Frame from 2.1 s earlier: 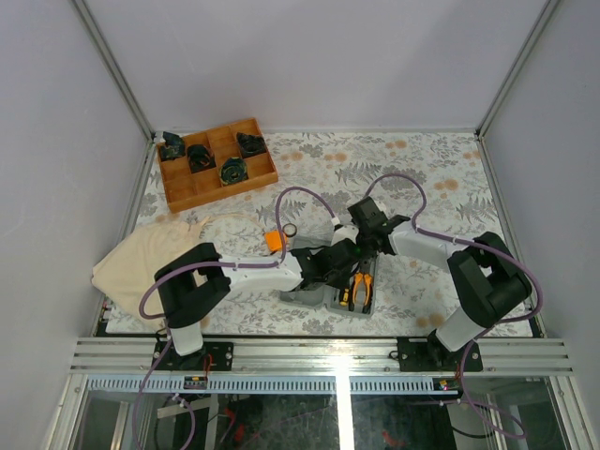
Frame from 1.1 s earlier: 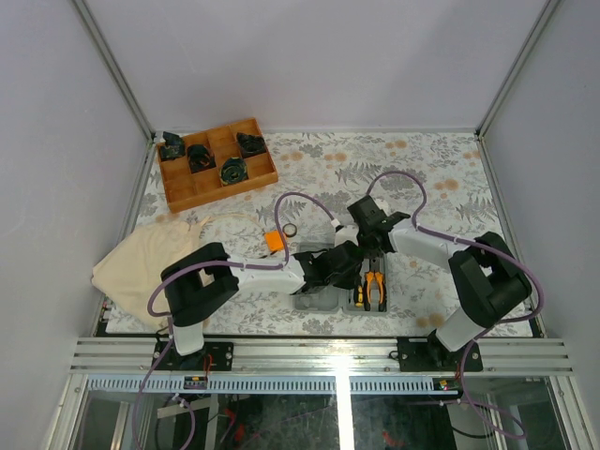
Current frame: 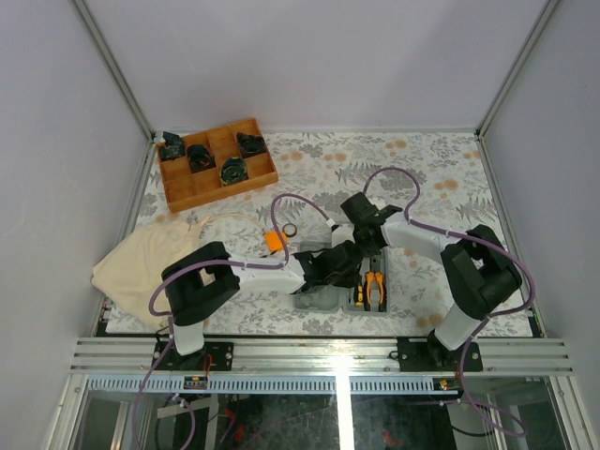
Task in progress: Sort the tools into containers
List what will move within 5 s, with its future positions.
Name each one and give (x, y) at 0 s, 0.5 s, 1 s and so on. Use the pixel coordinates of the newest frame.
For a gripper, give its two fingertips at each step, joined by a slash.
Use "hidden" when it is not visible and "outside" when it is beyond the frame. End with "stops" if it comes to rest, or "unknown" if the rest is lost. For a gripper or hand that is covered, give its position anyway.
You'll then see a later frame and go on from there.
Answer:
gray plastic tool case: (341, 278) (347, 281) (337, 290) (335, 291) (335, 288) (335, 286) (336, 282) (342, 284) stops
robot's left gripper: (354, 281)/(354, 281) (358, 283)/(358, 283) (351, 290)/(352, 290) (338, 291)/(345, 294) (317, 271)/(325, 273) (295, 285)/(303, 287) (303, 301)/(310, 303) (319, 293)/(326, 296) (303, 278)/(312, 280) (292, 282)/(302, 283) (289, 286)/(299, 287)
robot's right gripper: (359, 257)/(359, 257) (377, 256)/(383, 257) (375, 258)/(381, 259) (376, 262)/(385, 264) (379, 285)/(389, 287) (381, 280)/(384, 280) (373, 256)/(380, 256) (376, 242)/(388, 241) (367, 268)/(372, 269) (357, 282)/(361, 282) (360, 282)/(360, 282)

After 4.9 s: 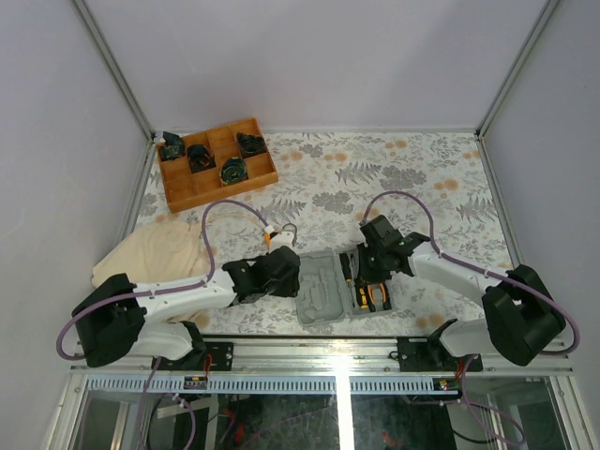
robot's left gripper: (289, 285)/(299, 286) (289, 291)/(299, 292) (290, 291)/(300, 292) (289, 270)/(304, 270) (263, 261)/(280, 258) (250, 244)/(270, 240) (258, 235)/(284, 231) (260, 240)/(285, 236) (264, 240)/(286, 236) (264, 242)/(283, 239) (268, 224)/(286, 220)
robot's right gripper: (359, 283)/(360, 283) (359, 285)/(359, 285) (356, 286)/(356, 286) (357, 282)/(357, 282) (367, 278)/(370, 278) (364, 263)/(377, 262) (369, 274)/(388, 274) (366, 276)/(385, 276) (366, 277)/(385, 277) (366, 277)/(385, 277) (369, 268)/(389, 269)

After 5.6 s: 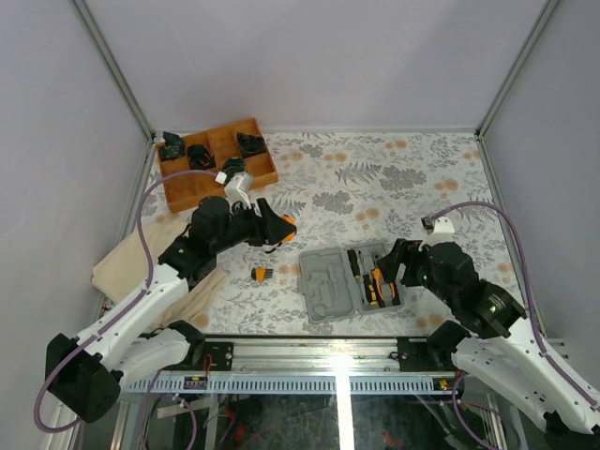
orange tape measure: (286, 228) (296, 233) (300, 238) (305, 243) (311, 244) (317, 242) (322, 240) (334, 239) hidden hidden (319, 272)
robot's left gripper: (280, 225)/(294, 226) (296, 228)/(305, 232) (300, 234)/(308, 238) (306, 240)/(311, 246) (313, 242)/(317, 248) (315, 240)/(320, 246) (306, 223)/(319, 232) (280, 221)/(303, 225) (267, 222)/(293, 223) (253, 225)/(281, 223) (232, 225)/(263, 225)
robot's right gripper: (378, 261)/(403, 260) (343, 257)/(362, 250) (338, 255)/(357, 236) (322, 254)/(338, 220) (303, 264)/(315, 225) (302, 256)/(311, 229) (311, 250)/(322, 225) (324, 247)/(340, 229) (331, 269)/(349, 257) (324, 280)/(344, 273) (309, 278)/(328, 271)

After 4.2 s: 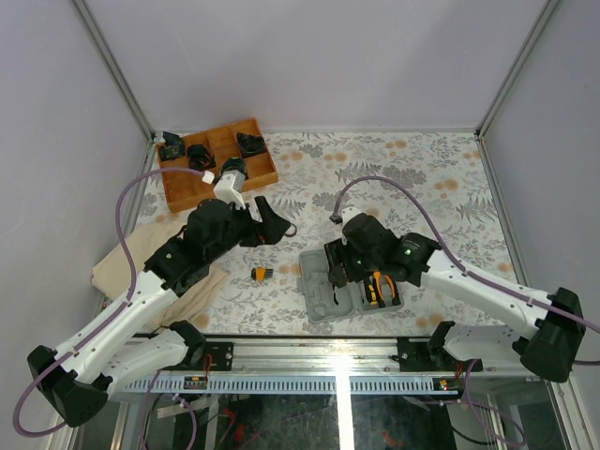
robot's left gripper: (262, 223)/(289, 222) (239, 224)/(268, 222) (228, 228)/(259, 228) (227, 228)/(258, 228) (227, 228)/(259, 229) (229, 229)/(260, 230) (236, 233)/(266, 234) (249, 253)/(272, 250) (265, 267)/(285, 263) (279, 280)/(298, 277) (288, 285)/(304, 282)
robot's right gripper: (331, 278)/(350, 269) (314, 280)/(334, 273) (307, 272)/(327, 266) (307, 263)/(327, 258) (304, 261)/(324, 257) (303, 263)/(325, 258) (304, 260)/(328, 256) (319, 257)/(342, 250) (318, 258)/(336, 249) (324, 249)/(334, 245) (319, 253)/(328, 249)

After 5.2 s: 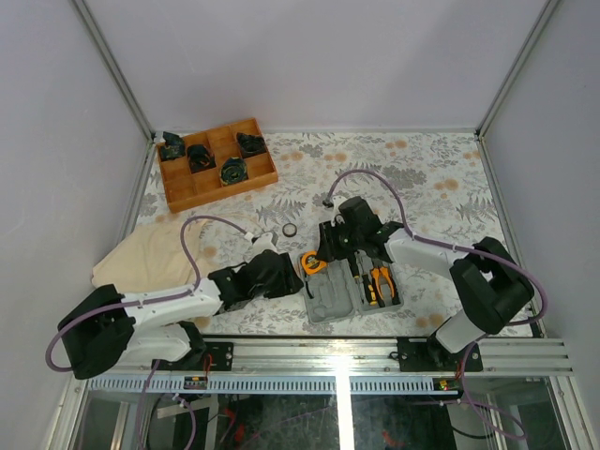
robot's left gripper: (289, 286)/(303, 283) (298, 288)/(306, 286) (300, 288)/(307, 286) stops
robot's right gripper: (318, 257)/(326, 254) (318, 262)/(325, 259) (319, 265)/(324, 264) (320, 263)/(329, 261) (314, 258)/(324, 255) (313, 261)/(321, 259) (316, 266)/(322, 265) (317, 270)/(321, 270) (318, 277)/(322, 277) (316, 255)/(324, 253) (309, 265)/(316, 262)

